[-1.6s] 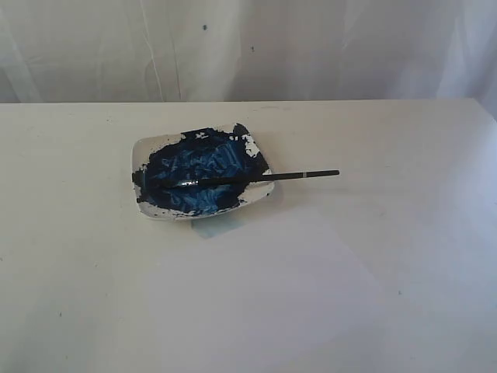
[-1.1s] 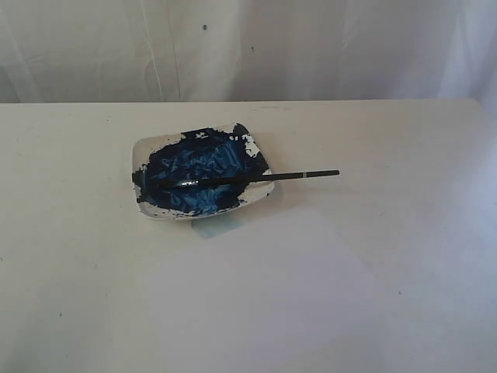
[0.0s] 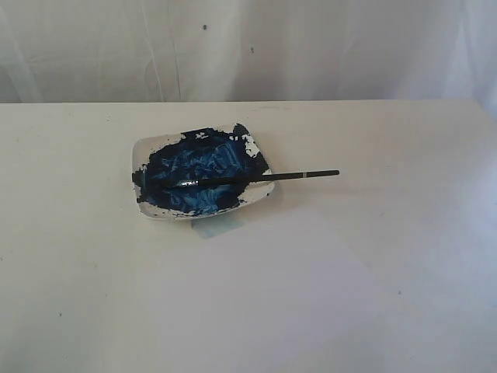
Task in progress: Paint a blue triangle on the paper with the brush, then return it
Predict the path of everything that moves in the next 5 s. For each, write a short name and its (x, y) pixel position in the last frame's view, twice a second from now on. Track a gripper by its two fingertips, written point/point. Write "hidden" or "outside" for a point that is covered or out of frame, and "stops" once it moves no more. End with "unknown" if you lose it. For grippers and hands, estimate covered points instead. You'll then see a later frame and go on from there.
robot's left gripper: outside outside outside outside outside (12, 130)/(16, 130) (112, 202)/(114, 202) (142, 234)/(144, 235) (135, 239)/(137, 240) stops

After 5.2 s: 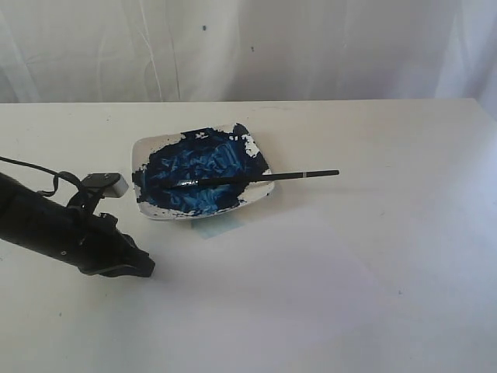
robot's left gripper: (135, 239)/(137, 240) (137, 240)/(139, 241) (139, 242)/(141, 242) (141, 244)/(143, 244) stops
robot's right gripper: outside outside outside (443, 148)/(443, 148) (394, 158)/(394, 158) (313, 157)/(313, 157) (327, 157)/(328, 157) (320, 161)/(320, 161) (318, 143)/(318, 143) (324, 144)/(324, 144) (316, 136)/(349, 160)

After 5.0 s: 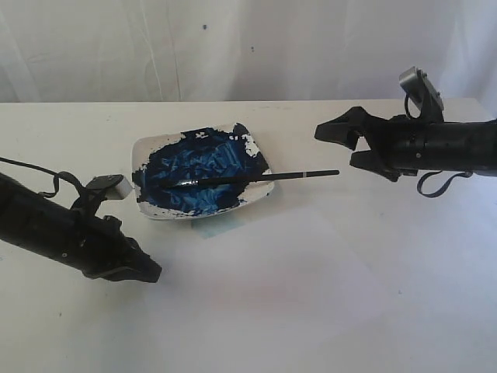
robot's right gripper: (316, 136)/(349, 160) (316, 136)/(351, 161) (312, 140)/(346, 171) (292, 161)/(327, 193) (290, 145)/(323, 180) (288, 155)/(322, 189) (290, 145)/(322, 183) (276, 143)/(310, 181) (276, 147)/(309, 184) (283, 156)/(299, 176) (290, 159)/(302, 175)

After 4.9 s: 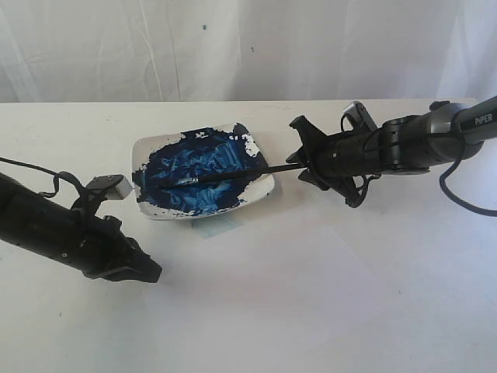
black paintbrush: (248, 173) (246, 180) (243, 187) (247, 183) (254, 158) (262, 130) (270, 120) (271, 124) (270, 125) (269, 123) (271, 103)
white dish of blue paint: (202, 172) (202, 173) (201, 174) (203, 179) (205, 180) (211, 185) (225, 191) (237, 191) stops
robot's right gripper: (288, 159)/(301, 175) (294, 160)/(303, 174) (293, 163)/(298, 172) (294, 145)/(298, 151) (291, 110)/(295, 115) (262, 70)/(267, 71) (254, 59)/(259, 59) (243, 67)/(248, 67) (242, 70)/(247, 69) (241, 70)/(246, 70) (243, 52)/(248, 52)

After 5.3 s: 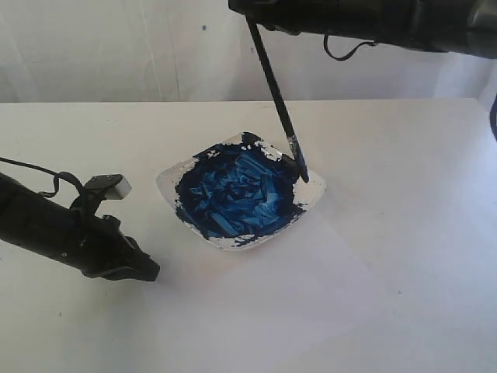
black paintbrush: (273, 85) (301, 99) (378, 99) (379, 100) (381, 101) (370, 83) (326, 34) (260, 82) (230, 127) (212, 159) (205, 182)
robot's right gripper: outside outside outside outside outside outside outside outside (213, 33)/(219, 35) (196, 75)/(202, 77) (191, 88)/(197, 89)

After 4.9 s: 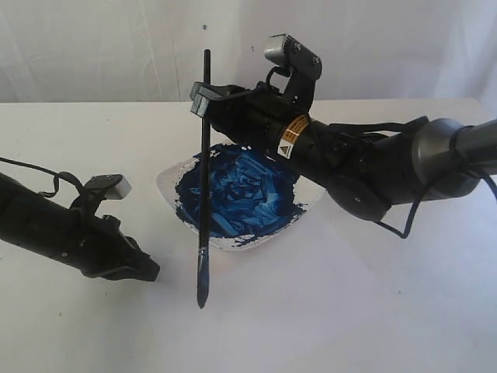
black paintbrush: (205, 179) (205, 195) (207, 195) (213, 195) (229, 187) (262, 174) (281, 166) (267, 147) (251, 178) (237, 222) (235, 239)
robot's right gripper: (191, 86)/(197, 88) (191, 105)/(197, 106) (191, 106)/(197, 107) (193, 111)/(199, 111) (204, 103)/(210, 103) (241, 94)/(248, 94) (263, 88)/(270, 88) (251, 47)/(257, 49) (190, 85)/(197, 86) (181, 133)/(187, 132) (185, 154)/(191, 153)

